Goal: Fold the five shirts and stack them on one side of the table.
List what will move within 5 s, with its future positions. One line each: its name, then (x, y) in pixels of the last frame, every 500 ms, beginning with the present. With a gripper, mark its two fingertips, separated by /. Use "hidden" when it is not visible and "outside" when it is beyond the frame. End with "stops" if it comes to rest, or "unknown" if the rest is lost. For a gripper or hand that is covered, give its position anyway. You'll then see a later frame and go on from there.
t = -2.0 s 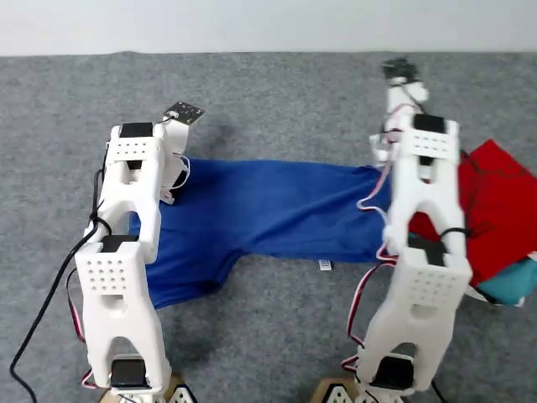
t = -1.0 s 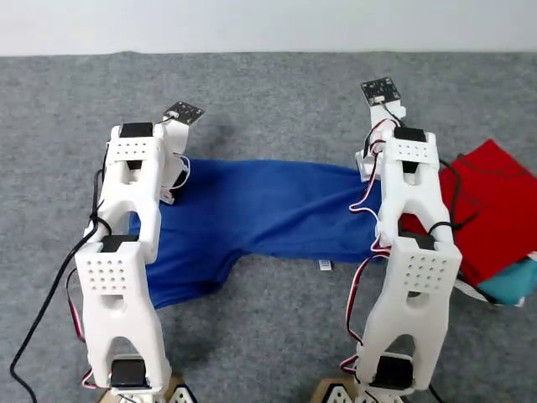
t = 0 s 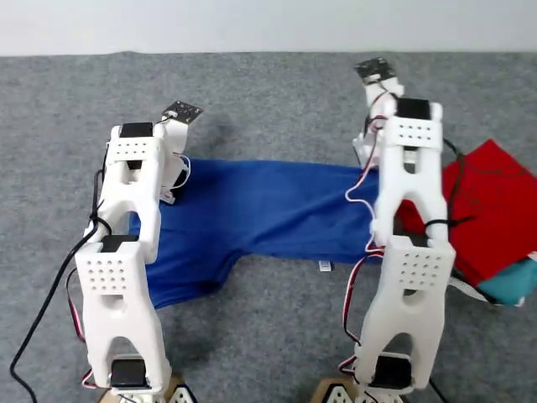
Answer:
blue shirt: (250, 218) (250, 218) (250, 218) (250, 218) (250, 218) (250, 218) (250, 218) (250, 218) (250, 218) (258, 211) (263, 207)
left gripper: (161, 201)/(153, 199) (161, 201)/(153, 199) (161, 201)/(153, 199) (159, 188)/(150, 185) (70, 190)/(61, 190) outside outside outside outside outside outside
right gripper: (372, 172)/(380, 170) (386, 175)/(394, 173) (400, 177)/(409, 176) (394, 171)/(402, 170) (327, 182)/(335, 178) (218, 232)/(224, 223) (169, 292)/(176, 273) (162, 299)/(168, 286) (166, 289)/(169, 282) (182, 235)/(185, 228) (204, 212)/(209, 207)

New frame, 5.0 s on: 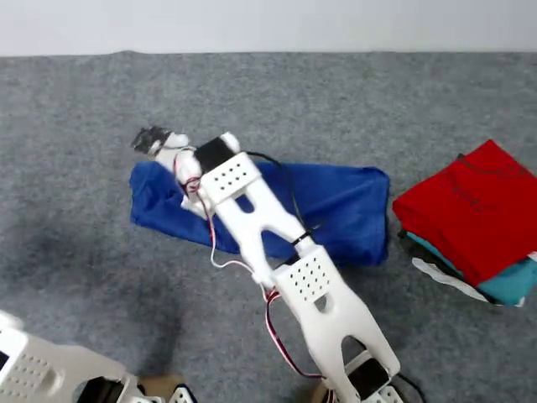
left gripper: outside outside outside outside outside outside (30, 249)/(19, 249) (61, 251)/(51, 250) stops
right gripper: (204, 212)/(209, 207) (211, 199)/(219, 190) (188, 200)/(195, 191) (181, 207)/(187, 198) (183, 201)/(189, 192) (201, 196)/(207, 187) (300, 174)/(311, 169) (333, 211)/(352, 208) (358, 221)/(381, 219) (361, 225)/(387, 223) (363, 226)/(383, 225)

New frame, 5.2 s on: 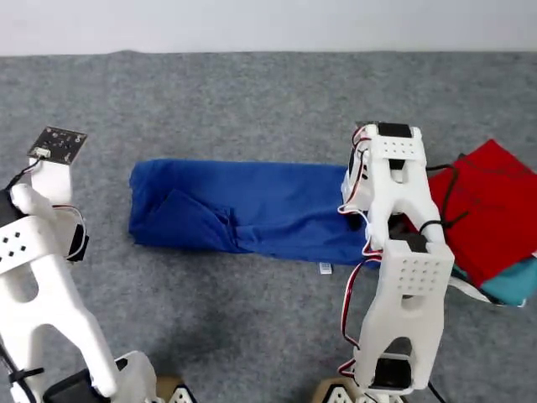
blue shirt: (259, 210) (254, 209) (231, 206) (203, 204) (196, 201) stops
left gripper: (63, 254)/(53, 252) (63, 254)/(53, 252) (64, 254)/(54, 253) (63, 255)/(53, 253) (60, 256)/(49, 254) (58, 256)/(48, 254) outside outside outside (122, 177)/(111, 176) (153, 174)/(142, 173)
right gripper: (364, 225)/(379, 225) (342, 218)/(351, 217) (268, 203)/(276, 199) (189, 195)/(195, 189) (152, 207)/(163, 196) (145, 207)/(159, 191) (141, 212)/(154, 196) (137, 220)/(148, 203) (171, 196)/(182, 182) (224, 171)/(239, 165) (232, 177)/(245, 176)

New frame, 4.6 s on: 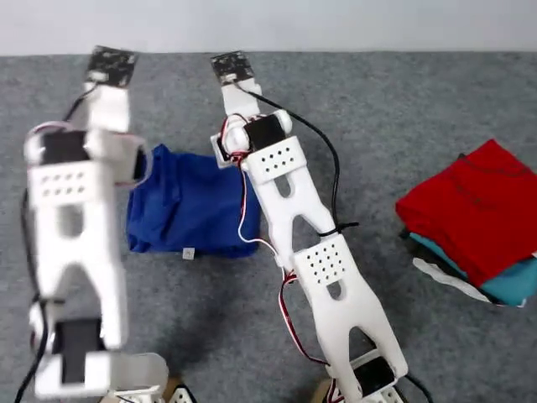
left gripper: (122, 177)/(111, 176) (161, 173)/(150, 172) (149, 165)/(138, 163) (137, 156)/(125, 154) (156, 189)/(146, 186) (135, 197)/(125, 195) (142, 174)/(133, 171) (149, 169)/(139, 167) (131, 169)/(122, 168) (118, 161)/(108, 160) (116, 164)/(107, 162)
right gripper: (232, 169)/(248, 165) (232, 180)/(244, 179) (236, 181)/(248, 180) (240, 181)/(251, 181) (235, 180)/(246, 179) (237, 184)/(247, 183) (237, 184)/(247, 183) (239, 187)/(249, 186) (243, 191)/(253, 190) stops

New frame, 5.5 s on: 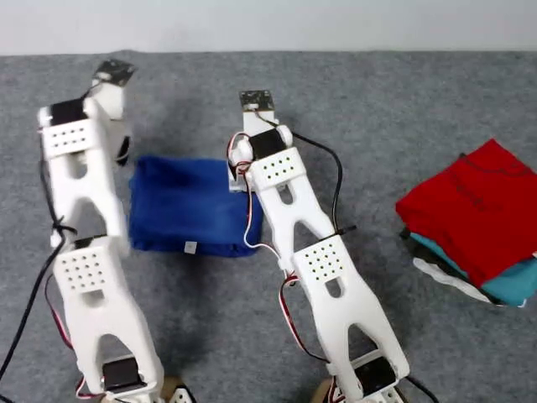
left gripper: (114, 167)/(105, 165) (141, 178)/(132, 175) (114, 187)/(105, 184) (115, 173)/(106, 170) (137, 227)/(128, 224) (132, 234)/(123, 229) (96, 210)/(85, 207) (44, 222)/(32, 221) (12, 234)/(1, 235) outside outside
right gripper: (243, 191)/(253, 190) (243, 191)/(253, 190) (243, 187)/(253, 186) (242, 173)/(252, 172) (248, 169)/(259, 168) (257, 170)/(268, 170) (253, 175)/(264, 174) (250, 178)/(262, 176) (238, 188)/(255, 184) (235, 203)/(255, 198) (231, 218)/(254, 212)

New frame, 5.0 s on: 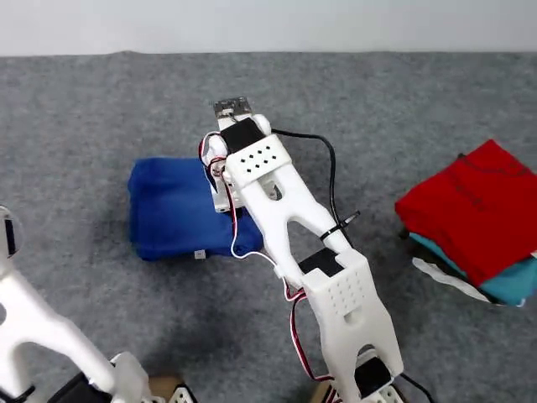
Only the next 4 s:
blue shirt: (196, 207) (195, 207) (194, 208) (228, 207) (263, 192) (273, 185) stops
right gripper: (231, 218)/(254, 212) (223, 231)/(245, 225) (216, 244)/(236, 238) (270, 228)/(278, 224) (309, 190)/(318, 184) (305, 167)/(317, 158) (260, 188)/(272, 177) (221, 210)/(233, 199) (213, 214)/(225, 203)

